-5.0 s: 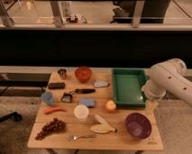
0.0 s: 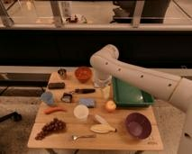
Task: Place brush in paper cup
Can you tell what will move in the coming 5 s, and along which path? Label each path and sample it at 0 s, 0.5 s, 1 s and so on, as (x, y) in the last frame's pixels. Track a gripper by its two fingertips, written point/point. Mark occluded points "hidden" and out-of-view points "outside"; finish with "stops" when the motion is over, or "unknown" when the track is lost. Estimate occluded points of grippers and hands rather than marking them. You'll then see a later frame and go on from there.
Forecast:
robot's right gripper: (105, 97)/(93, 81) (100, 96)/(87, 80) (94, 95)/(81, 80) (91, 93)/(77, 80) (87, 92)/(72, 79) (87, 92)/(76, 78) (88, 93)/(80, 76) (87, 89)/(82, 73) (85, 91)/(82, 75) (85, 93)/(83, 77) (85, 95)/(83, 78)

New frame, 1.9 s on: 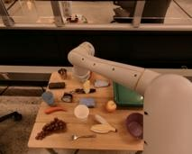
robot's right gripper: (86, 92)/(72, 79) (87, 92)/(74, 78) (88, 93)/(80, 76) (87, 90)/(82, 73) (85, 91)/(82, 74) (85, 93)/(83, 76) (85, 94)/(83, 78) (86, 95)/(84, 79) (87, 96)/(85, 80) (88, 95)/(87, 81) (90, 95)/(88, 82)

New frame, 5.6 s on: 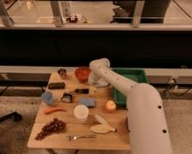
black-handled brush: (78, 93) (78, 92) (78, 92) (76, 90) (75, 87) (73, 84) (74, 82) (73, 78) (72, 76) (72, 75) (72, 74)
robot's right gripper: (90, 94)/(88, 83) (89, 92)/(88, 86) (89, 90)/(89, 87) (88, 84)/(88, 83) (86, 80)/(85, 79) (81, 75)/(81, 74) (77, 72)/(77, 71) (76, 71)/(75, 68) (75, 69)/(74, 64) (74, 68)/(73, 63) (76, 68)/(76, 63)

